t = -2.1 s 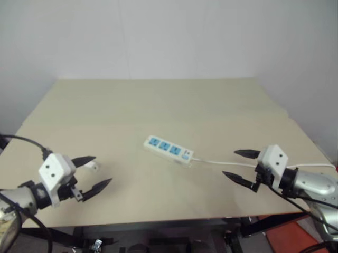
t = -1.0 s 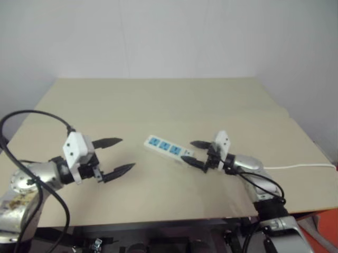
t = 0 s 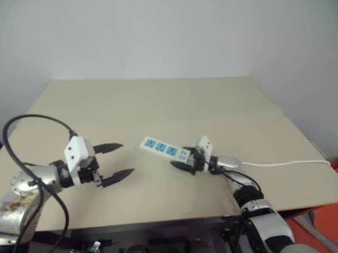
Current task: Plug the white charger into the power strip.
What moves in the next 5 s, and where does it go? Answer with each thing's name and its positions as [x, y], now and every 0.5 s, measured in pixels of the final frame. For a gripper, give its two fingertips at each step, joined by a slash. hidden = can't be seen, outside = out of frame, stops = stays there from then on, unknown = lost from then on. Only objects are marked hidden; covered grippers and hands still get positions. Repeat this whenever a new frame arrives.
white power strip with blue sockets: [165, 151] [163, 151] [162, 156] [163, 171] [163, 174] [163, 177] [163, 178] stops
left gripper: [124, 145]/[135, 169] [121, 145]/[133, 169] [119, 143]/[127, 168] [108, 136]/[104, 162] [103, 147]/[92, 170] [97, 157]/[80, 179] [97, 161]/[80, 181] [96, 161]/[81, 180] [96, 161]/[84, 179] [96, 161]/[86, 178] [96, 161]/[89, 176]
right gripper: [180, 148]/[170, 162] [178, 148]/[169, 163] [178, 152]/[170, 167] [178, 161]/[174, 181] [178, 164]/[175, 184] [178, 167]/[176, 188] [178, 168]/[176, 188] [179, 168]/[177, 189] stops

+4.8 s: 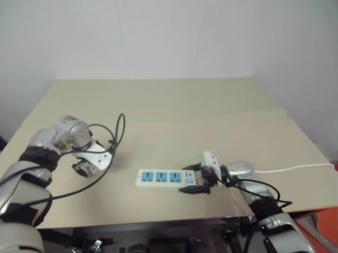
white power strip with blue sockets: [166, 178] [166, 179] [166, 180] [166, 180] [161, 178] stops
white charger: [88, 167] [90, 167] [91, 167] [110, 164] [167, 139] [182, 157] [178, 163] [174, 169] [172, 169] [170, 171] [169, 172]
left gripper: [96, 161]/[88, 177] [96, 162]/[90, 175] [97, 163]/[93, 173] [114, 161]/[111, 170] [171, 134]/[174, 145] [185, 153]/[190, 162] [181, 158]/[185, 168] [176, 163]/[181, 174] [175, 164]/[178, 174] [173, 166]/[177, 177] [172, 167]/[176, 177]
right gripper: [181, 169]/[178, 190] [181, 169]/[178, 191] [181, 170]/[178, 191] [181, 170]/[178, 191] [175, 167]/[173, 188] stops

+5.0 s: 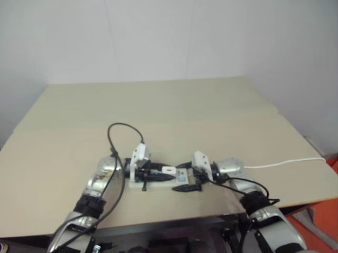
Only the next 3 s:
left gripper: [172, 167]/[176, 177] [171, 169]/[175, 179] [171, 169]/[174, 180] [170, 170]/[174, 181] [170, 170]/[174, 181] [162, 168]/[164, 185] [152, 166]/[151, 189]
right gripper: [174, 168]/[172, 189] [173, 168]/[171, 189] [173, 168]/[171, 189] [172, 169]/[170, 190] [172, 169]/[170, 190] [174, 169]/[172, 192] [180, 168]/[180, 191]

